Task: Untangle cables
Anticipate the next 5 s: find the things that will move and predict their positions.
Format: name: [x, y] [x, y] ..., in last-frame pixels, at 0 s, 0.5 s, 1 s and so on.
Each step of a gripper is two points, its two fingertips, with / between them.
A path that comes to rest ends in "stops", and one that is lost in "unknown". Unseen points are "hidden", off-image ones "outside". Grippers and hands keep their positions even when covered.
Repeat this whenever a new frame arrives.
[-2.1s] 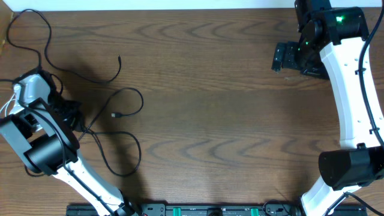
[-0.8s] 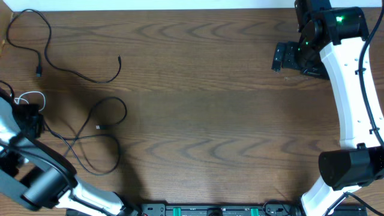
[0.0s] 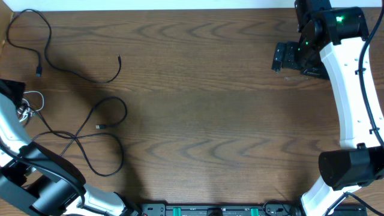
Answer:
robot's left gripper: [7, 124]/[15, 97] outside [3, 129]/[25, 111] [30, 121]/[42, 113] [66, 114]/[67, 114] [82, 122]/[82, 121] [73, 129]/[86, 117] [43, 119]/[64, 98] [58, 118]/[81, 96] [79, 124]/[111, 111] [84, 158]/[121, 145]
robot's right gripper: [278, 67]/[314, 74] [278, 67]/[314, 74] [278, 67]/[314, 74] [278, 67]/[314, 74] [278, 67]/[314, 74] [278, 67]/[314, 74] [278, 67]/[314, 74] [278, 67]/[314, 74] [278, 67]/[314, 74] [276, 65]/[310, 72] [270, 80]/[305, 88]

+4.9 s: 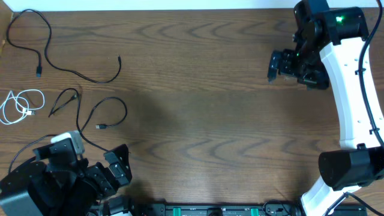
robot's right gripper: [271, 78]/[305, 86] [277, 100]/[318, 103] [289, 132]/[329, 141] [285, 134]/[324, 143] [285, 134]/[324, 143] [283, 123]/[322, 132] [281, 112]/[315, 120] [286, 111]/[317, 118] [285, 118]/[314, 123] [291, 117]/[320, 122] [294, 117]/[323, 124]

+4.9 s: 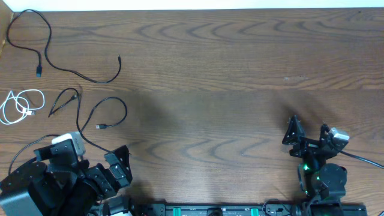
robot's left gripper: [84, 158]/[121, 146] [84, 158]/[121, 146] [84, 158]/[121, 146] [84, 158]/[121, 146] [84, 158]/[121, 146] [84, 158]/[121, 146] [84, 158]/[121, 146] [84, 158]/[121, 146] [86, 157]/[122, 146] [93, 136]/[130, 133] [103, 129]/[137, 127]
robot's right gripper: [293, 118]/[322, 124] [302, 113]/[331, 120] [297, 116]/[328, 123] [293, 118]/[326, 121] [290, 120]/[325, 120] stops

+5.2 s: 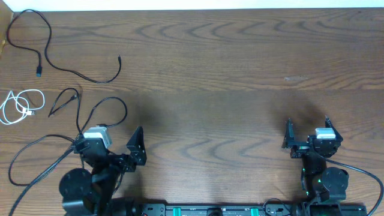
robot's left gripper: [105, 126]/[138, 124] [109, 121]/[140, 121] [114, 119]/[144, 119] [110, 123]/[139, 119] stops

